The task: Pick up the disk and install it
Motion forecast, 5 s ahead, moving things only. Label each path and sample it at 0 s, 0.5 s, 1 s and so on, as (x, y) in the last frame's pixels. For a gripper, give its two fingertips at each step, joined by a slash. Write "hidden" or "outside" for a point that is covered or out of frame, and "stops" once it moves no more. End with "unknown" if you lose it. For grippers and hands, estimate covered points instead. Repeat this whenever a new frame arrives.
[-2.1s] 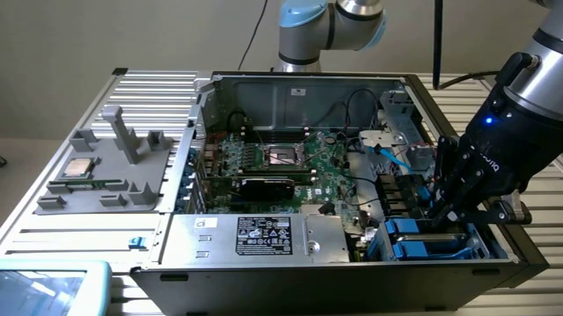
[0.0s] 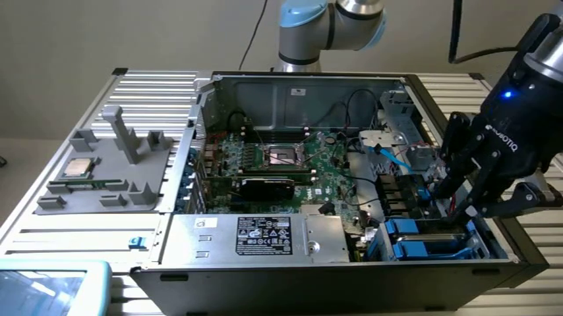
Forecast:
gripper: (458, 219)/(443, 196) (468, 208)/(451, 185) (472, 204)/(455, 181) (472, 204)/(455, 181) (472, 204)/(455, 181) (471, 204)/(454, 181) (461, 205)/(444, 182) (458, 208)/(441, 185) (468, 212)/(451, 190) stops

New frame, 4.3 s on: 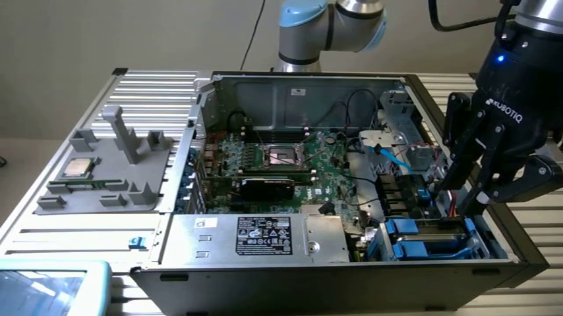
gripper: (468, 212)/(450, 190) (468, 213)/(451, 190) (468, 214)/(452, 192) (470, 216)/(455, 194) (469, 216)/(455, 194) (467, 217)/(454, 194) (471, 219)/(457, 197) (467, 219)/(454, 196) (460, 218)/(448, 196) (453, 218)/(442, 196) (447, 218)/(437, 196)

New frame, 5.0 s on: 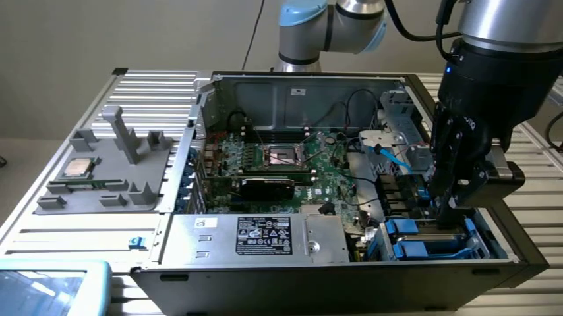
gripper: (447, 218)/(437, 196) (445, 218)/(436, 196) (442, 215)/(433, 194) (437, 211)/(429, 190) (434, 212)/(426, 192) (432, 214)/(424, 193) (429, 214)/(422, 193) (427, 215)/(420, 194) (426, 216)/(419, 195) (425, 215)/(419, 196) (424, 211)/(420, 201)

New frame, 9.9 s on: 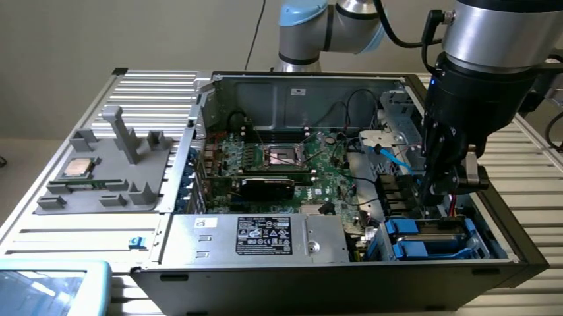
black SATA connector with blue cable: (428, 189) (428, 189) (428, 190) (428, 192) (429, 193) (431, 195) (433, 196) (433, 198) stops
gripper: (428, 201)/(427, 197) (429, 202)/(428, 198) (430, 204)/(428, 200) (428, 207)/(427, 203) (430, 207)/(429, 204) (437, 208)/(436, 204) (438, 210)/(436, 206) (438, 212)/(436, 208) stops

